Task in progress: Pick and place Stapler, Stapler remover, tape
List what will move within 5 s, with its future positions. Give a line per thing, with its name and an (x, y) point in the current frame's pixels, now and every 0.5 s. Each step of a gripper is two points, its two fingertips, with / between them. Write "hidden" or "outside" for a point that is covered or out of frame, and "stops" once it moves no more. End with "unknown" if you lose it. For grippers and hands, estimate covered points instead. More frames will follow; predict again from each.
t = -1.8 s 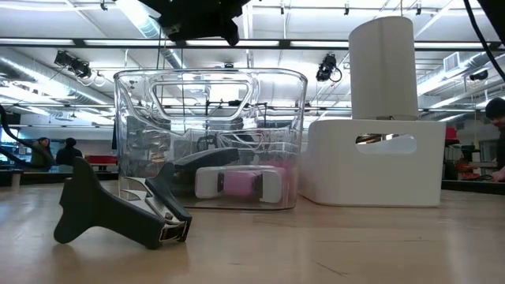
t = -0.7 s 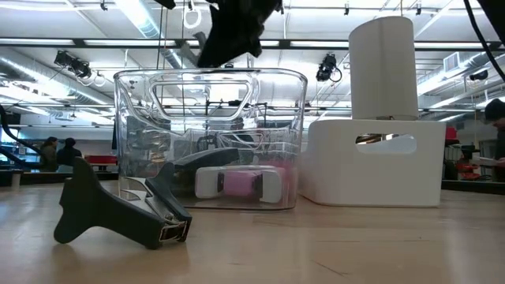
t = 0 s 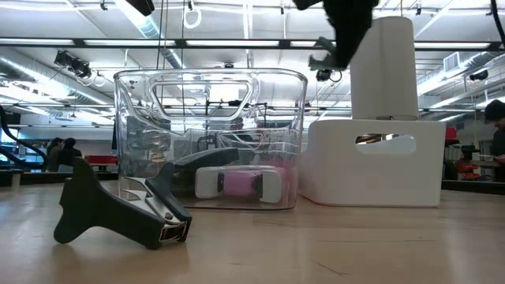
black staple remover: (123, 207) (123, 207) (123, 207) (123, 207) (123, 207) (123, 207) (128, 198) (117, 179) hidden hidden (202, 6)
robot's left gripper: (151, 13)/(149, 17) (152, 13)/(150, 16) (156, 12)/(155, 14) outside (102, 76)/(27, 49) (117, 162)/(53, 168) (133, 196)/(79, 211) (119, 222)/(103, 228) (107, 5)/outside (186, 2)/(184, 3) (205, 21)/(203, 23)
robot's right gripper: (339, 69)/(339, 70) (375, 107)/(375, 106) (373, 127)/(371, 126) (322, 90)/(322, 92) (302, 59)/(302, 64) (298, 48)/(298, 55) (293, 45)/(293, 52) (293, 44)/(292, 52) (293, 44)/(293, 52) outside/(249, 9) outside

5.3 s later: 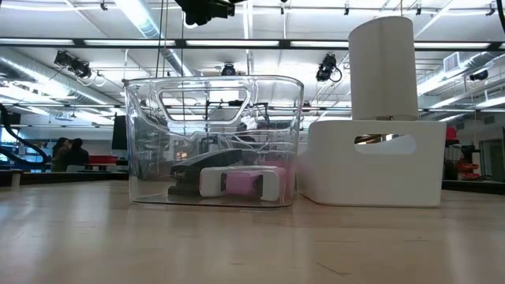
black staple remover: (208, 10) (206, 10) (204, 10) (202, 10) (233, 27) (296, 57) (336, 78) hidden hidden hidden hidden
robot's left gripper: (205, 23)/(204, 25) (204, 24)/(202, 26) (202, 21)/(200, 23) (202, 22)/(196, 26) (198, 14)/(188, 18) outside outside outside (77, 82)/(57, 90) outside outside
robot's right gripper: outside outside/(222, 8) (204, 1)/(208, 26) (205, 12)/(205, 15) (222, 21)/(222, 23) (314, 72)/(314, 73) (343, 77)/(342, 78) (361, 104)/(354, 104) (332, 56)/(323, 76) outside outside

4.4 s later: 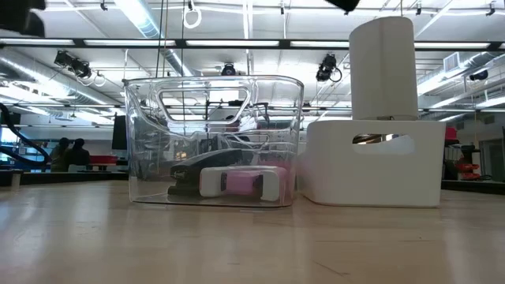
green tape roll: hidden hidden hidden hidden hidden hidden hidden (25, 73) (96, 54) (193, 54) (239, 84)
robot's left gripper: outside outside outside outside outside outside outside outside (113, 43)/(110, 45) (214, 61)/(215, 61) (252, 89)/(253, 88)

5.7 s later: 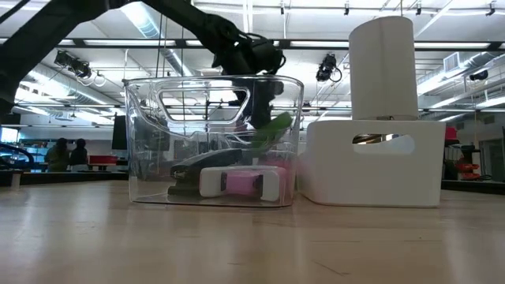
green tape roll: (270, 134) (272, 146) (275, 155) stops
robot's left gripper: (273, 135)/(274, 135) (277, 135)/(281, 132) (266, 95)/(270, 89) (222, 43)/(217, 26) (181, 41)/(171, 25) (161, 52)/(151, 34) (161, 49)/(152, 32) (141, 66)/(130, 54) (121, 30)/(95, 11) (118, 27)/(90, 7) (118, 27)/(90, 7)
robot's right gripper: outside outside outside outside outside/(340, 14) (368, 75)/(364, 89) (393, 127)/(385, 132) (397, 53)/(390, 73) (398, 44)/(390, 65) stops

